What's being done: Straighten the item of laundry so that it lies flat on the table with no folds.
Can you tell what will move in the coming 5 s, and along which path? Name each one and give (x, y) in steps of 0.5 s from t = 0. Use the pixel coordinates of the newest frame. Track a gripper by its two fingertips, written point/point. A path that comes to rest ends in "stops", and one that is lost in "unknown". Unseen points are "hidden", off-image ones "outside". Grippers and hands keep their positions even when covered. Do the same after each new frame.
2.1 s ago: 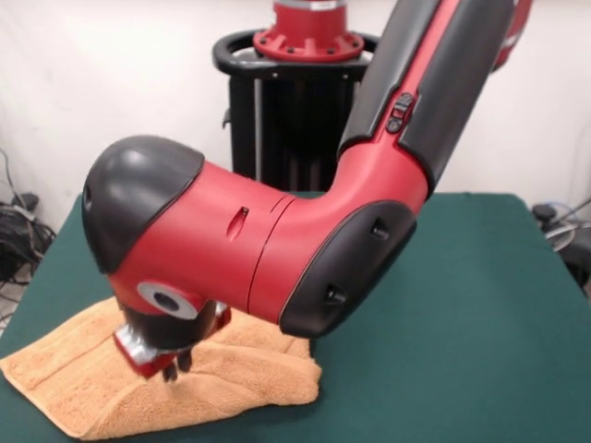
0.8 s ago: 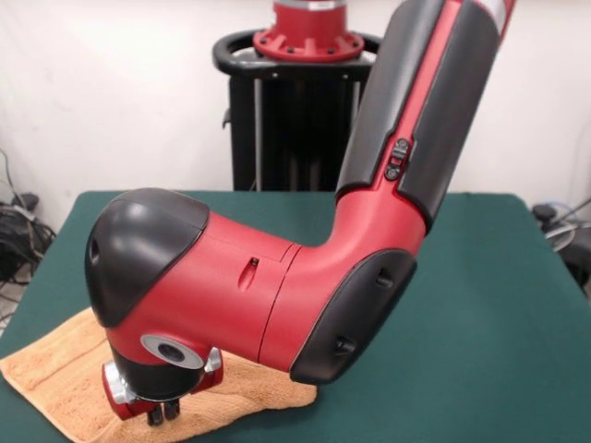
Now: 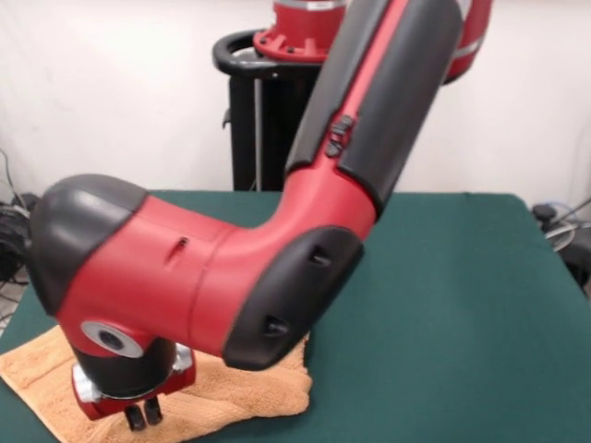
gripper: (152, 426)/(152, 426) (133, 423)/(133, 423) (98, 394)/(98, 394) (55, 370)/(55, 370) (64, 381)/(64, 381) (93, 392)/(93, 392) (99, 394)/(99, 394) (132, 403)/(132, 403) (180, 396)/(180, 396) (219, 353)/(219, 353) (207, 348)/(207, 348)

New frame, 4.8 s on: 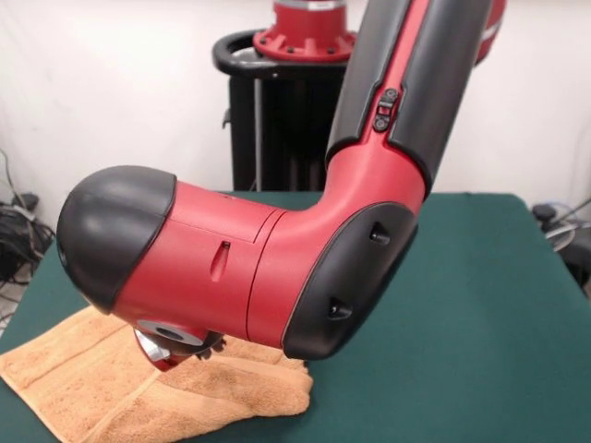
gripper: (216, 351)/(216, 351) (197, 350)/(197, 350) (195, 353)/(195, 353) (194, 357)/(194, 357) (192, 358)/(192, 358) (211, 351)/(180, 367) (212, 353)/(180, 369) (208, 360)/(177, 376) (207, 361)/(176, 377) (189, 369)/(188, 370) (188, 369)/(188, 369)

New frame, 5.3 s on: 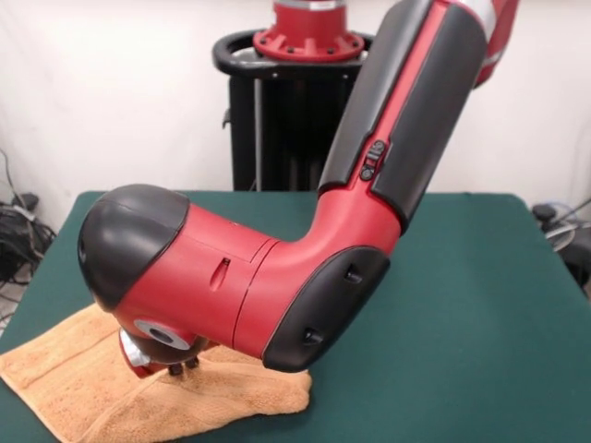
orange towel: (167, 353) (169, 358) (173, 375) (176, 388) stops
gripper: (189, 369)/(189, 369) (189, 381)/(189, 381) (182, 421)/(182, 421) outside outside outside outside (188, 435)/(188, 435) (174, 396)/(174, 396) (195, 385)/(161, 398) (195, 385)/(161, 398)

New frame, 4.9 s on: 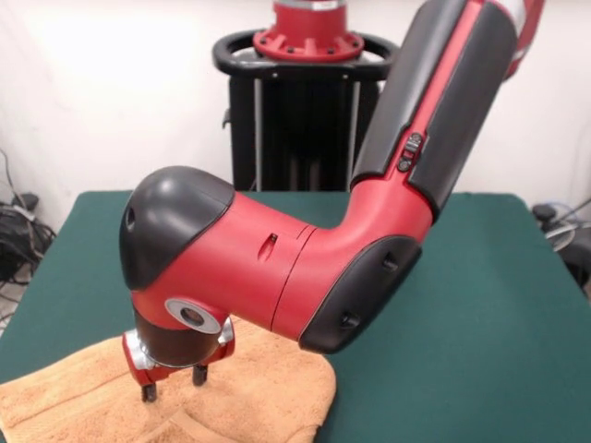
orange towel: (176, 386) (176, 385) (175, 381) (175, 380) (175, 380) (174, 377) (173, 374) (174, 364) (177, 347) stops
gripper: (195, 385)/(161, 398) (195, 383)/(161, 397) (207, 347)/(176, 362) (204, 340)/(174, 356) (204, 339)/(174, 355) (203, 328)/(175, 345) (203, 323)/(175, 340) (208, 312)/(180, 327) (213, 285)/(186, 297) (214, 249)/(188, 258) (209, 212)/(184, 220)

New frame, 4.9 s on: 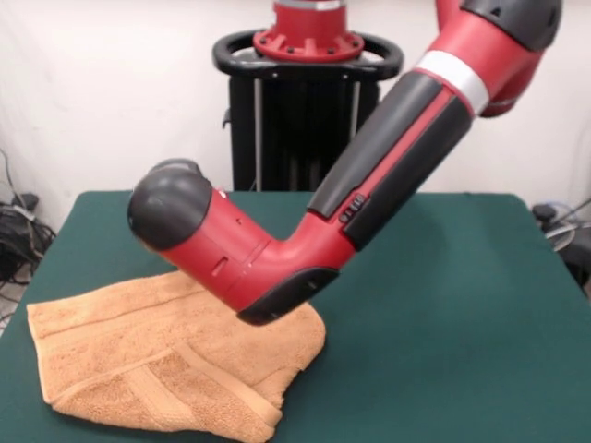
gripper: (211, 219)/(186, 227) (196, 198)/(171, 206) (170, 214)/(141, 223) (137, 281)/(102, 291) (137, 347)/(99, 358) (139, 377)/(101, 390) (133, 380)/(96, 392) (123, 376)/(86, 387) (119, 374)/(82, 385) (121, 375)/(84, 385) (120, 385)/(83, 393)

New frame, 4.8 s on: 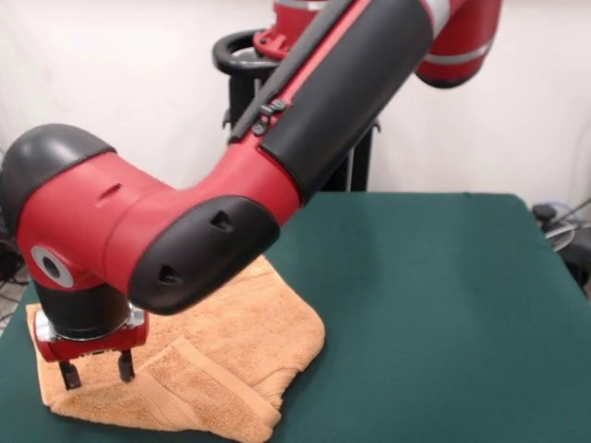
orange towel: (176, 345) (177, 350) (180, 358) (180, 361) (177, 364) (176, 365) (178, 367) (182, 369) (189, 371) (193, 372) (195, 373)
gripper: (123, 380)/(86, 389) (123, 404)/(84, 412) (144, 429)/(105, 438) (146, 435)/outside outside (141, 441)/outside outside outside outside outside outside

